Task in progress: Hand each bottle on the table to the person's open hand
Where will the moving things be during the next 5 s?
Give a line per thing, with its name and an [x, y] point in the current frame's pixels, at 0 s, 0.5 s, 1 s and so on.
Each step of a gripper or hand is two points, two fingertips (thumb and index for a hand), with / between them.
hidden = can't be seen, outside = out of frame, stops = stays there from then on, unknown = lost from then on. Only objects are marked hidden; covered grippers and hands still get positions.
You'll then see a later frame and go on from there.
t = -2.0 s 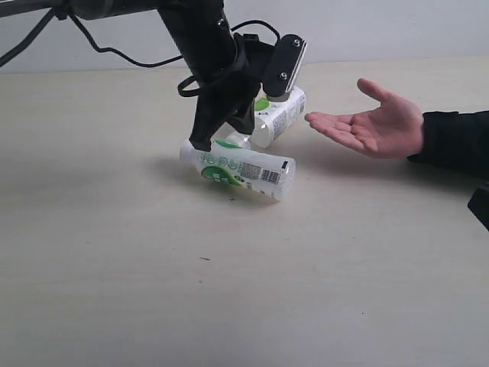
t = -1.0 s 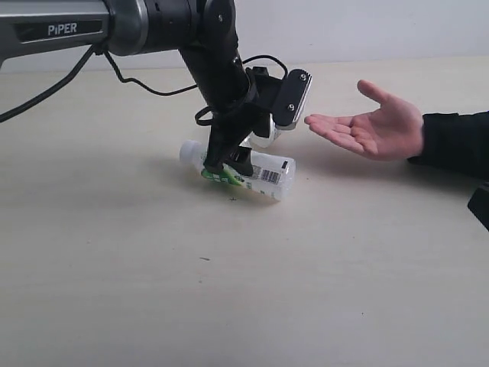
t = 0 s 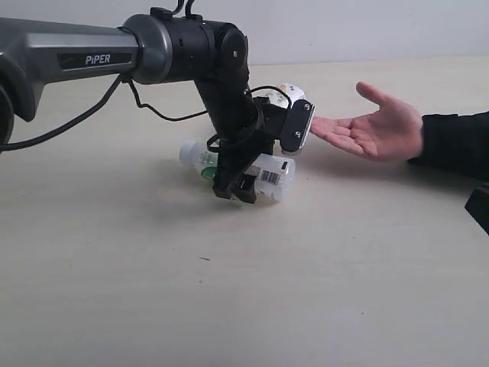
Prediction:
clear bottle with green and white label: [241, 169] [238, 175] [217, 162] [310, 142] [361, 148] [372, 156] [391, 171] [405, 177] [407, 179] [406, 180] [402, 177]
person's hand: [359, 86]/[309, 119] [359, 86]/[309, 119] [358, 87]/[308, 120] [364, 90]/[313, 122] [370, 93]/[320, 128] [371, 92]/[322, 131] [371, 88]/[318, 136] [378, 88]/[319, 139] [381, 93]/[322, 143] [379, 99]/[322, 144] [378, 99]/[322, 142]
robot's left gripper: [277, 165]/[258, 205] [274, 172]/[258, 210] [251, 195]/[233, 225] [335, 119]/[296, 153] [403, 137]/[356, 164] [412, 150]/[368, 175] [431, 164]/[389, 194] [459, 166]/[417, 201] [452, 175]/[409, 208] [452, 178]/[404, 214] [453, 175]/[406, 212]

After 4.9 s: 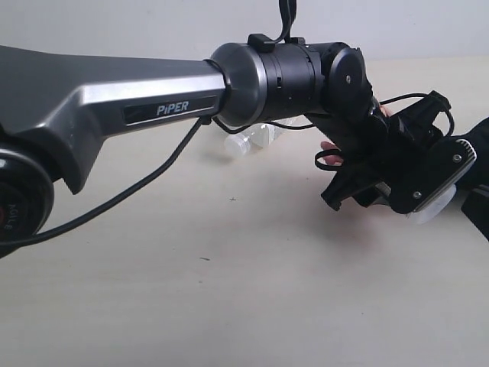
clear bottle with green and white label: [405, 181] [393, 167] [384, 155] [377, 148] hidden hidden hidden hidden hidden hidden hidden
person's hand: [378, 103]/[322, 144] [377, 89]/[320, 135] [379, 82]/[319, 129] [380, 77]/[319, 125] outside outside outside [354, 89]/[310, 128] [349, 95]/[309, 130] stops
robot's left gripper: [453, 175]/[406, 212] [453, 172]/[406, 209] [444, 154]/[399, 194] [441, 111]/[400, 159] [300, 56]/[300, 57] [206, 15]/[206, 15] [150, 21]/[151, 22] [42, 53]/[42, 54] [45, 247]/[45, 248] [54, 277]/[54, 278] [59, 293]/[59, 294]

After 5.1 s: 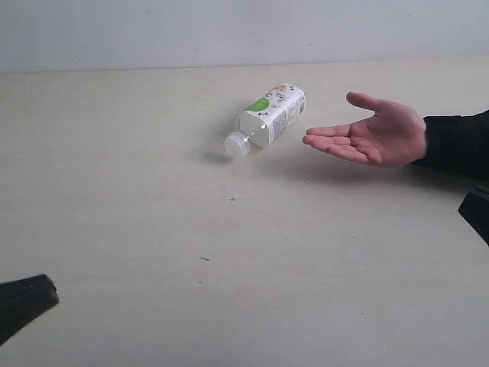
square bottle with fruit label: [268, 118] [268, 118] [268, 118] [268, 118] [268, 118] [268, 118] [268, 118] [267, 117] [278, 107] [298, 92] [321, 83]
person's hand: [348, 96]/[307, 131] [348, 96]/[307, 130] [348, 96]/[308, 128] [348, 96]/[310, 125] [351, 92]/[311, 119] [352, 91]/[311, 118] [351, 93]/[311, 120] [351, 94]/[309, 125] stops
robot's left gripper: [61, 317]/[61, 318] outside outside [145, 48]/[145, 48] [245, 68]/[259, 74] [249, 77]/[289, 100] [253, 94]/[290, 119] [257, 113]/[290, 135] [263, 79]/[291, 98] [287, 85]/[313, 110] [310, 80]/[346, 96]

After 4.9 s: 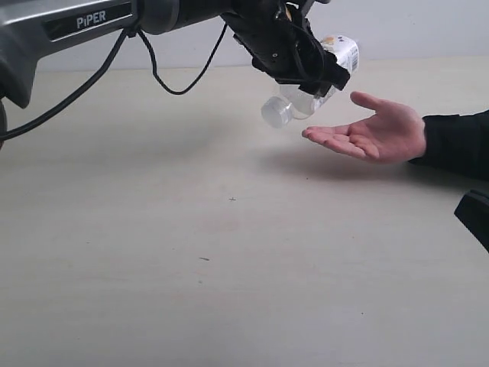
square bottle with fruit label: [314, 80] [351, 97] [371, 119] [380, 129] [381, 137] [379, 141] [376, 144] [366, 139] [361, 105] hidden hidden
person's hand: [352, 96]/[307, 128] [354, 94]/[307, 123] [365, 95]/[314, 129] [372, 97]/[323, 139] [374, 102]/[325, 144] [372, 101]/[322, 143] [369, 99]/[317, 140] [367, 87]/[316, 138] [385, 81]/[324, 109] outside outside
robot's left gripper: [305, 79]/[340, 97] [338, 101]/[384, 108] [355, 136]/[404, 135] [375, 150]/[425, 142] [375, 157]/[424, 150] [366, 162]/[427, 157] [367, 135]/[432, 135] [347, 77]/[391, 90] [356, 51]/[356, 51] [323, 23]/[323, 23] [176, 72]/[177, 72]

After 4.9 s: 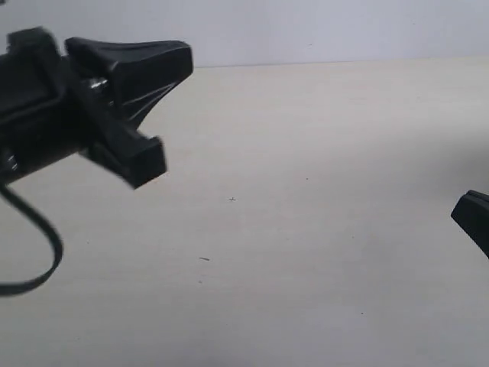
robot's left gripper: [206, 62]/[207, 63] [76, 147]/[77, 147] [22, 204]/[22, 205] [14, 211]/[14, 212] [14, 211]/[14, 212] [14, 211]/[14, 212] outside outside outside outside outside

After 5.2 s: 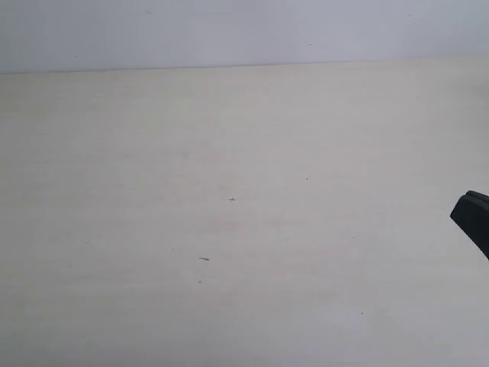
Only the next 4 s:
robot's right gripper: [459, 207]/[459, 207] [472, 199]/[472, 199] outside outside outside stops

